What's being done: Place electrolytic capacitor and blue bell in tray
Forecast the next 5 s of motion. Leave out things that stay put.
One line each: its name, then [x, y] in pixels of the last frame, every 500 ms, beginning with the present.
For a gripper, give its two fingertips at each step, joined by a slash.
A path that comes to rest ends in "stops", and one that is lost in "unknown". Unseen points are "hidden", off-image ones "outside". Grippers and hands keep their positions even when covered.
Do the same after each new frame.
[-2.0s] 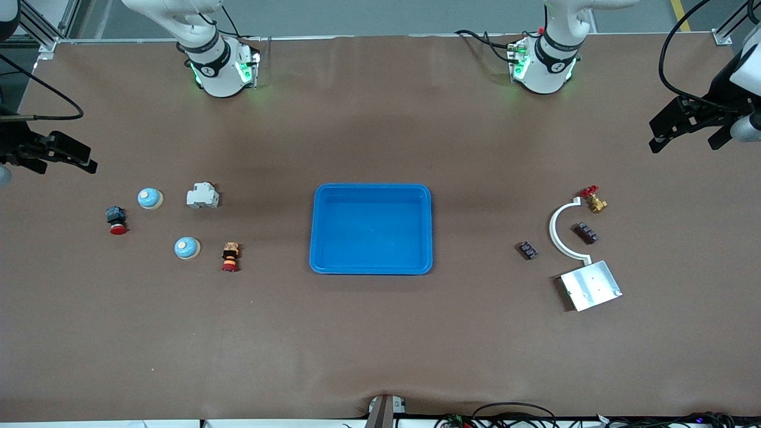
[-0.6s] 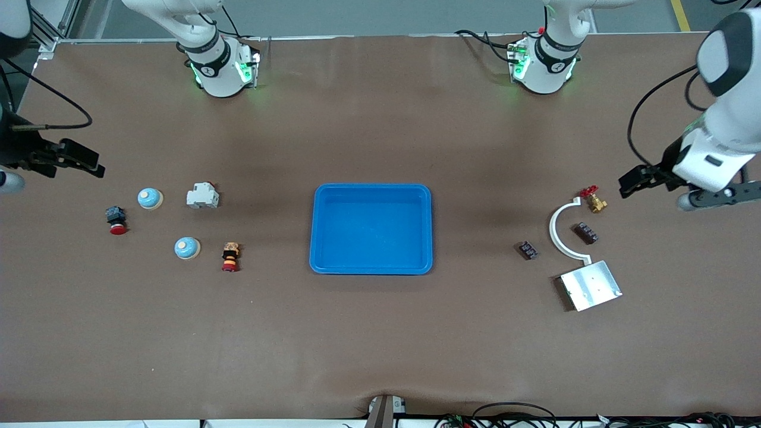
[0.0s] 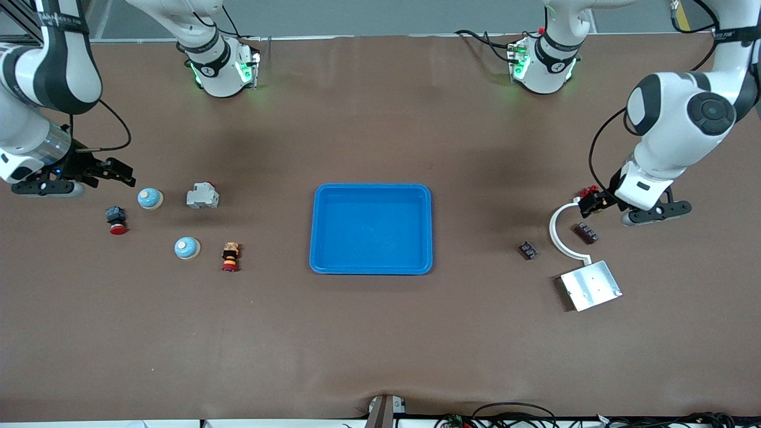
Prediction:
blue bell: [150, 199] [150, 199] [150, 199] [148, 199] [147, 199] [147, 199] [151, 199] [161, 200] [185, 205] [239, 219] [293, 233]
black electrolytic capacitor: [585, 233] [585, 233] [585, 233] [586, 234] [579, 235] [545, 231] [490, 220] [444, 212] [413, 208] [413, 212] [413, 216]
robot's left gripper: [585, 215]/[619, 209] [574, 231]/[597, 218] [571, 233]/[585, 222] [576, 236]/[588, 226] [581, 239]/[588, 234] [537, 233]/[543, 227] [476, 220]/[482, 212] [433, 211]/[439, 203] [402, 209]/[408, 202] [404, 220]/[412, 210] [438, 240]/[458, 214]
robot's right gripper: [99, 185]/[133, 184] [111, 184]/[142, 183] [127, 198]/[156, 198] [130, 200]/[159, 200] [133, 204]/[162, 203] [134, 204]/[163, 203] [135, 203]/[163, 202] [145, 205]/[164, 204] [173, 202]/[193, 205] [240, 209]/[259, 217] [288, 234]/[305, 245]

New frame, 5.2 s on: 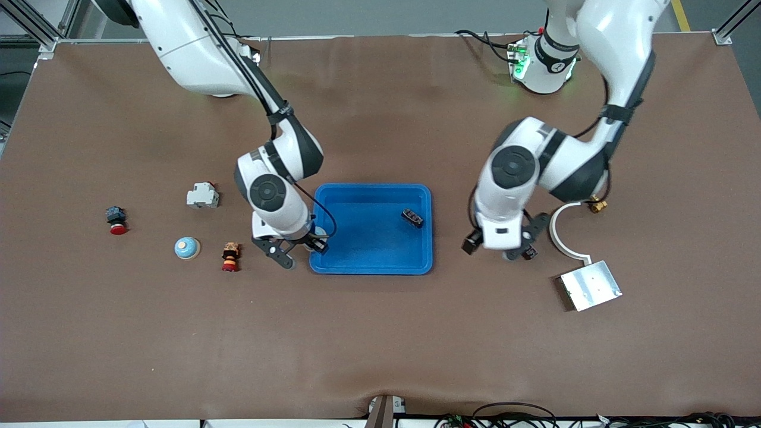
blue bell: [315, 239] [331, 240] [342, 240] hidden hidden [342, 241] stops
black electrolytic capacitor: [527, 250] [526, 254] [525, 257] [519, 258] [493, 255] [437, 243] [409, 243] [404, 251] [405, 252] [408, 249] [411, 246]
robot's left gripper: [472, 247]/[495, 222] [516, 255]/[539, 231] [520, 261]/[536, 243] [521, 257]/[528, 249] [496, 257]/[503, 249] [437, 246]/[444, 237] [404, 243]/[410, 234] [402, 255]/[412, 240] [421, 267]/[446, 245] [480, 274]/[511, 251] [532, 260]/[570, 239]
robot's right gripper: [303, 236]/[320, 248] [325, 232]/[341, 245] [333, 235]/[348, 249] [329, 235]/[349, 254] [319, 229]/[343, 249] [256, 245]/[287, 259] [191, 246]/[223, 255] [167, 241]/[197, 246] [165, 240]/[194, 245] [176, 243]/[204, 248] [174, 246]/[202, 250]

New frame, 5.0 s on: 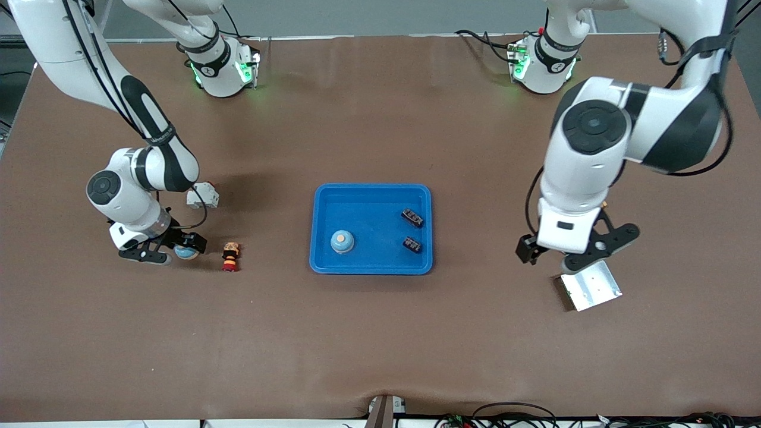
blue bell: [187, 247] [187, 247] [187, 247] [224, 228] [281, 204] [310, 203] [331, 208] [345, 212] stops
robot's left gripper: [532, 261]/[570, 240] [584, 226]/[629, 212] [634, 159]/[686, 154] [646, 134]/[697, 131] [644, 130]/[696, 127] [644, 126]/[695, 123] [646, 122]/[699, 120] [639, 125]/[692, 123] stops
robot's right gripper: [174, 246]/[202, 250] [172, 249]/[201, 252] [179, 251]/[198, 253] [208, 230]/[228, 236] [277, 200]/[296, 210] [318, 182]/[335, 192] [331, 200]/[347, 212] [335, 209]/[351, 221] stops

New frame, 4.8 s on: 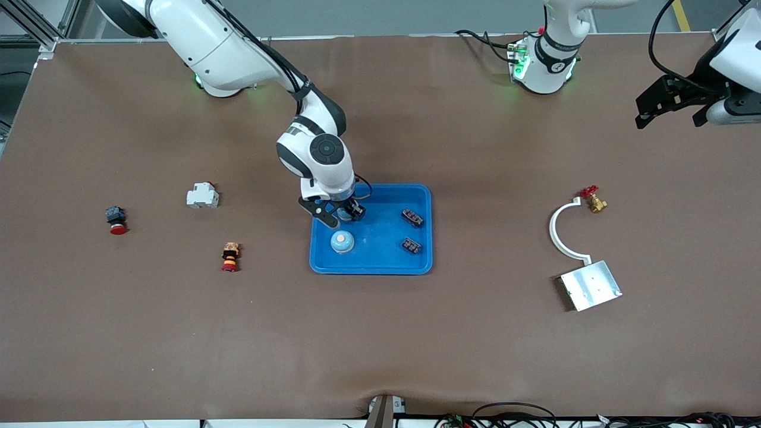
robot's right gripper: [338, 206]/[355, 217] [335, 203]/[358, 219] [324, 205]/[349, 222] [253, 231]/[286, 244] [166, 245]/[204, 250] [107, 224]/[149, 224] [49, 191]/[97, 193] [34, 180]/[80, 182] [27, 167]/[74, 169] [15, 156]/[63, 159] [13, 158]/[61, 161]

